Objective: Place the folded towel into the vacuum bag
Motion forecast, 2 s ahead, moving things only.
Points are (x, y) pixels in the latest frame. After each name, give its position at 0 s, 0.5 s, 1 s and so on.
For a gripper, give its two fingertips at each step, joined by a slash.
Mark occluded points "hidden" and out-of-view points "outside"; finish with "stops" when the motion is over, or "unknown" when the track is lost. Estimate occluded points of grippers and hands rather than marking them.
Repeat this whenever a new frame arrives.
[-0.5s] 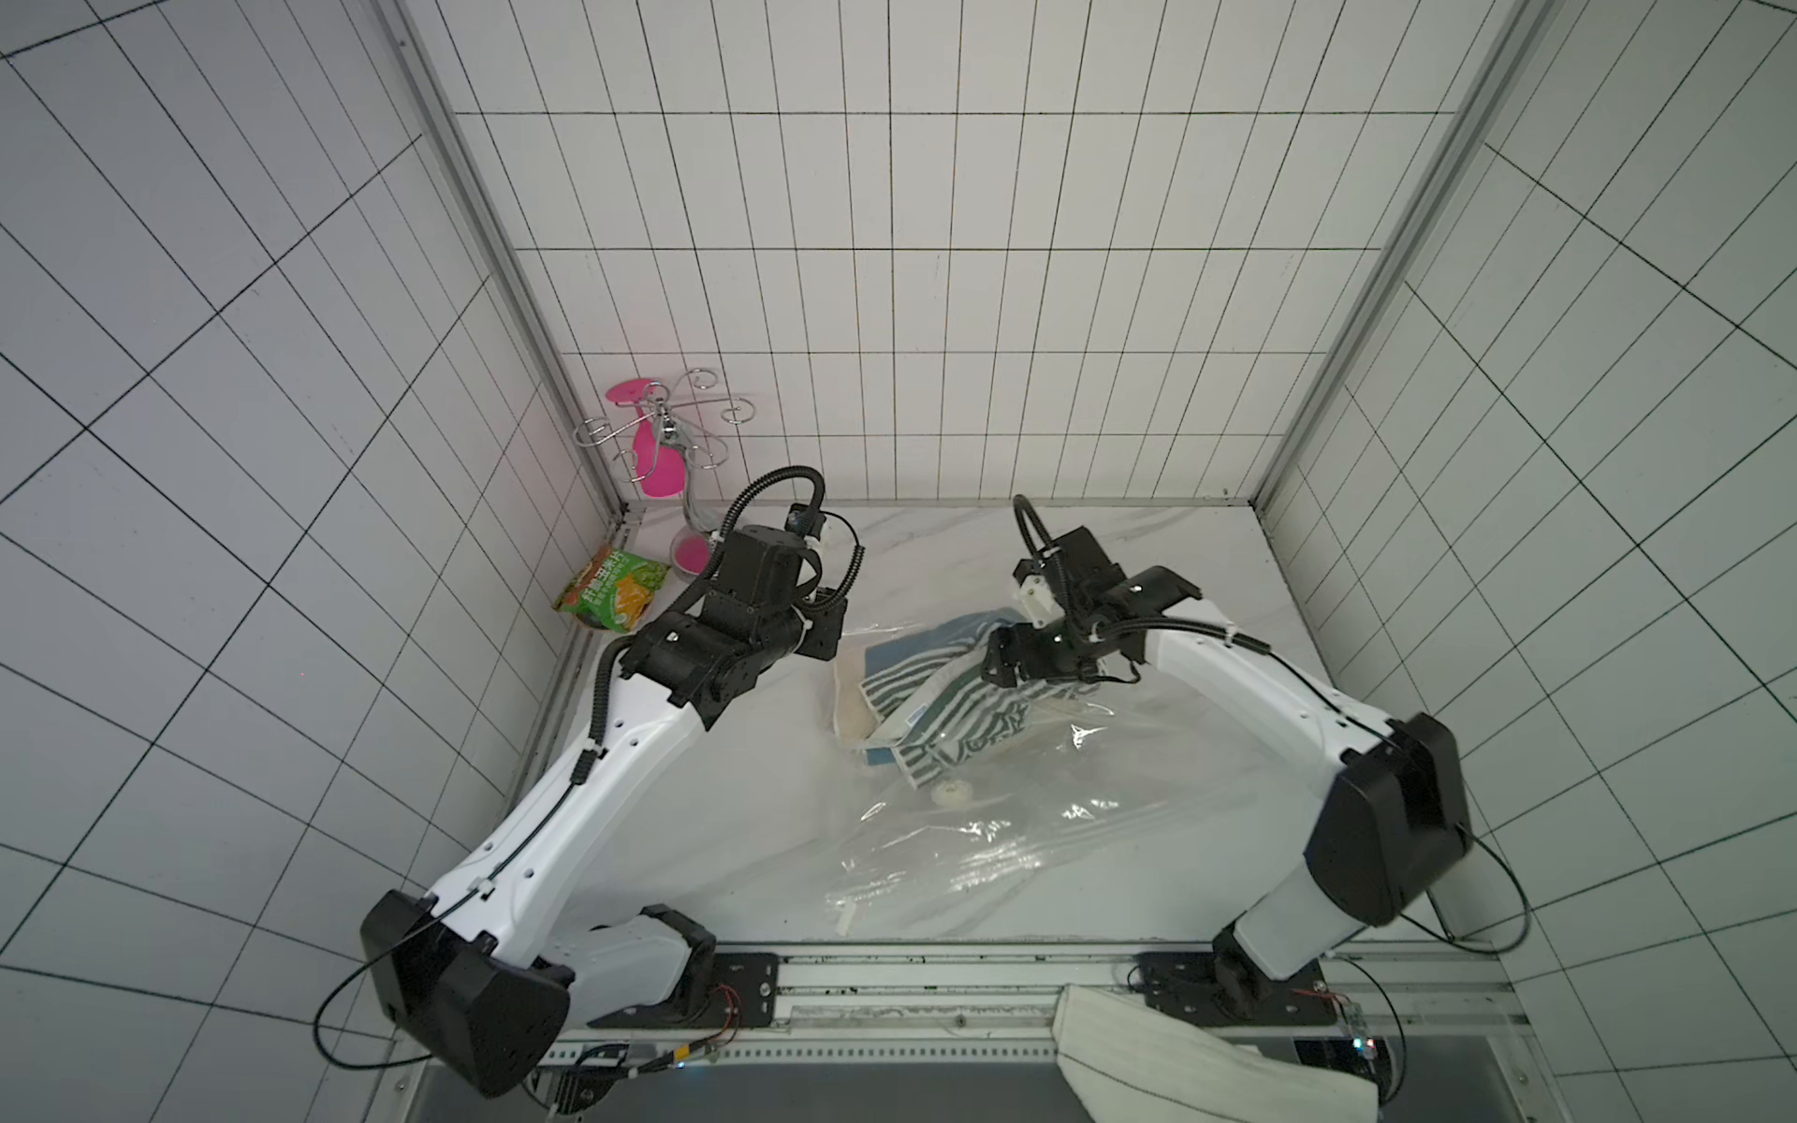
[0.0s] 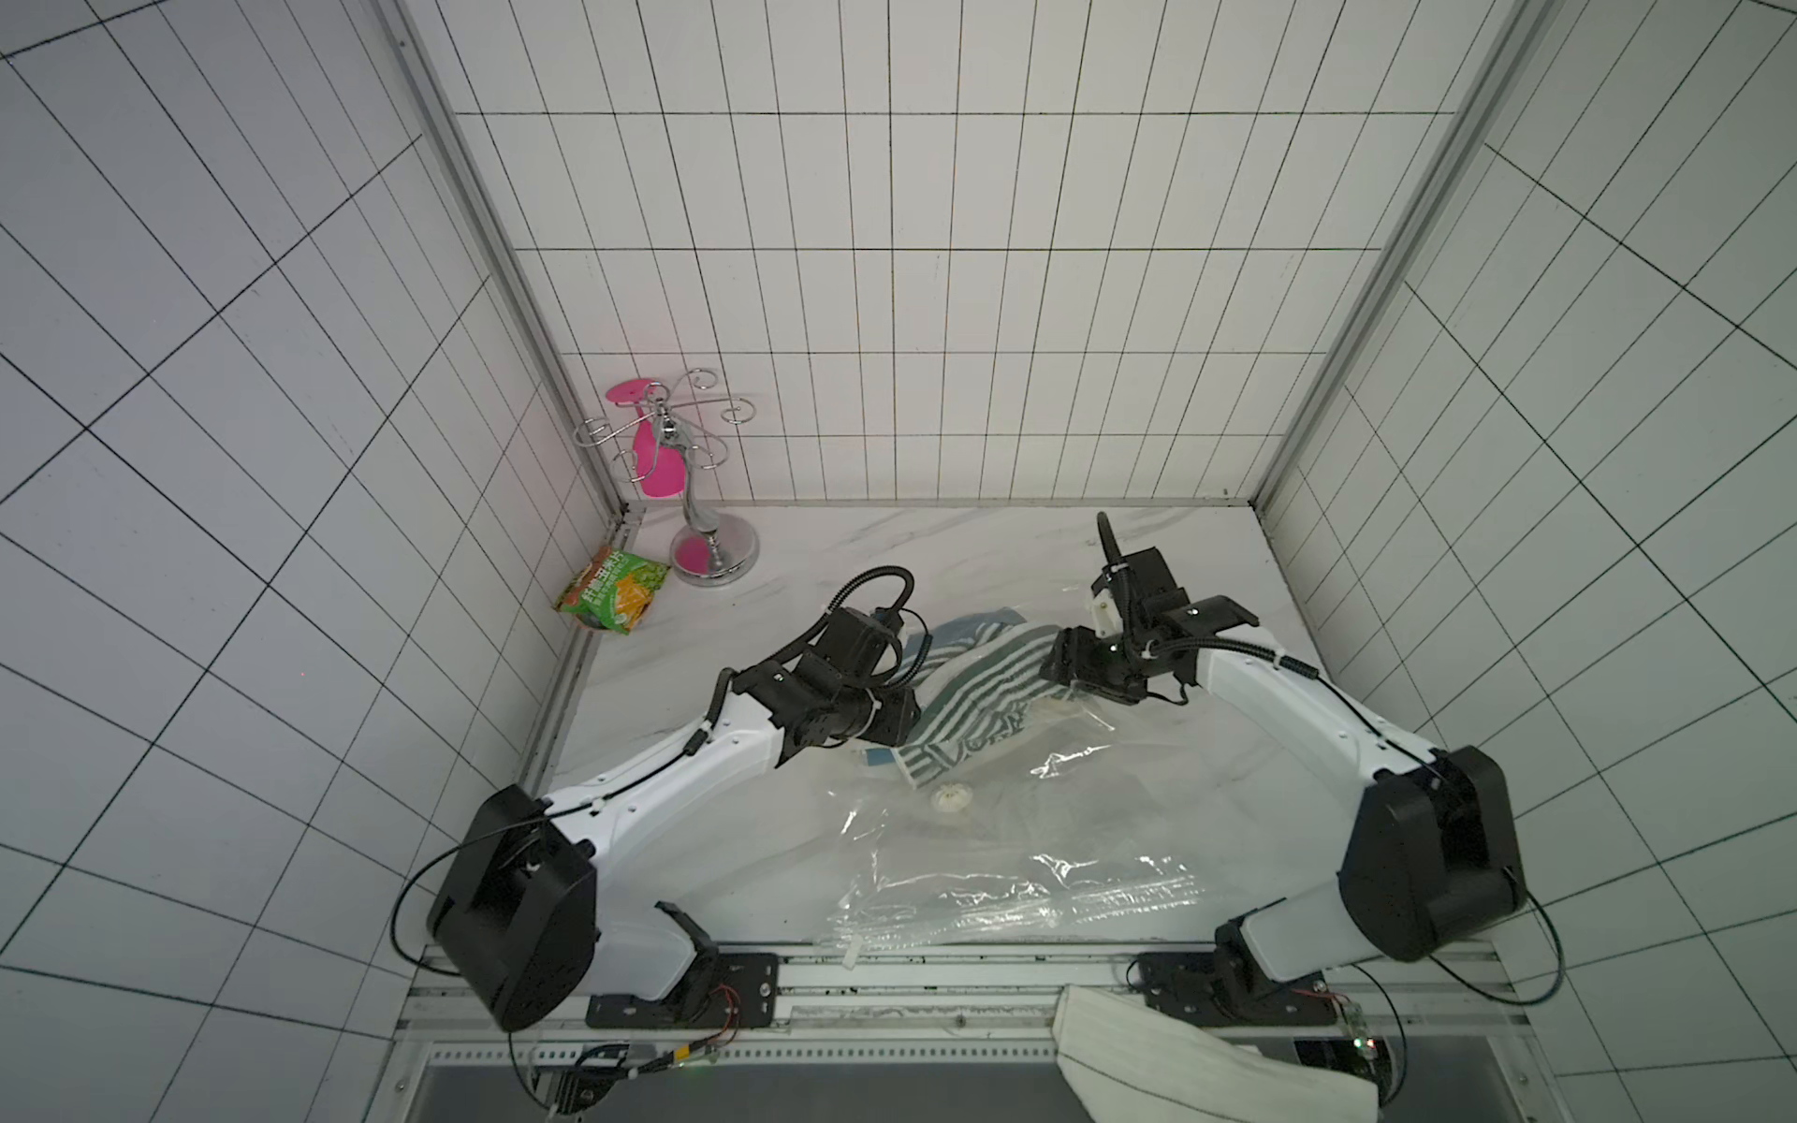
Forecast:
blue and white striped folded towel: (966, 696) (955, 643) (960, 626) stops
clear plastic vacuum bag: (1000, 783) (966, 733) (977, 719) stops
robot's left gripper: (889, 710)/(916, 716) (850, 672)/(876, 671) (808, 632)/(843, 632) (638, 626)/(711, 605) (623, 645)/(688, 616)
robot's right gripper: (1042, 672)/(1082, 685) (1010, 681)/(1049, 699) (1039, 644)/(1090, 656) (1194, 641)/(1272, 663) (1184, 660)/(1253, 681)

